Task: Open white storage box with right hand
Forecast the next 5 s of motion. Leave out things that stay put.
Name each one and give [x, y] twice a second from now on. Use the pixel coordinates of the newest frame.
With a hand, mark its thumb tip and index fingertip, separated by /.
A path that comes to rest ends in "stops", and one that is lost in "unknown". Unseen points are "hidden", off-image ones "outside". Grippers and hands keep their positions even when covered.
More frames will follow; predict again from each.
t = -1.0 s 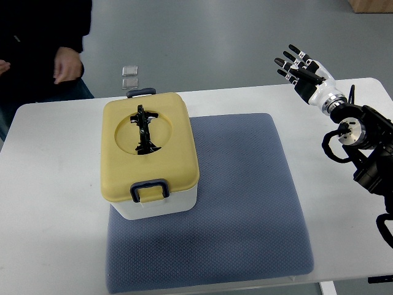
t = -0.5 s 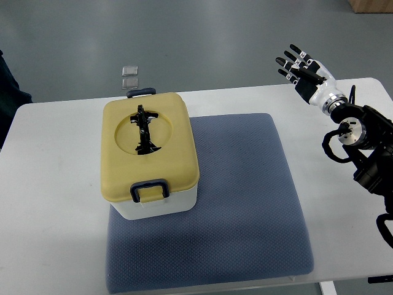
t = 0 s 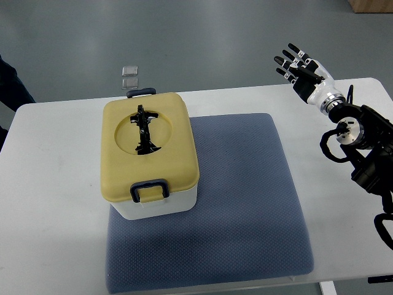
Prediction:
five-fingered robot hand: [289, 69]/[277, 70] [292, 68]/[280, 67] [281, 59]/[273, 55] [250, 45]/[253, 30] [206, 55]/[181, 22] [177, 82]/[126, 47] [170, 98]/[117, 79] [164, 115]/[109, 111] [158, 125]/[114, 128] [152, 130]/[130, 135] [153, 128]/[138, 133]

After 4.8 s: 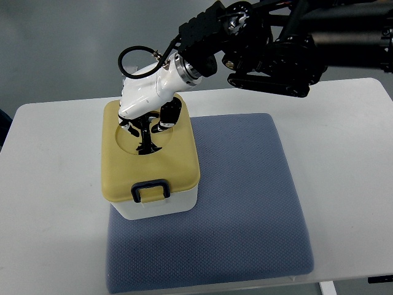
yellow lid with black handle: [149, 146] [149, 141] [136, 127] [180, 119] [224, 111] [268, 103] [259, 127] [249, 150] [244, 162] [242, 166] [241, 167]
five-fingered robot hand: [153, 131]/[138, 135] [154, 123]/[138, 130] [136, 109]/[119, 116] [183, 101]/[166, 105] [230, 92]/[213, 94] [277, 83]/[260, 83] [267, 109]/[250, 110] [258, 135]/[240, 137] [250, 126]/[229, 114] [244, 93]/[216, 59] outside

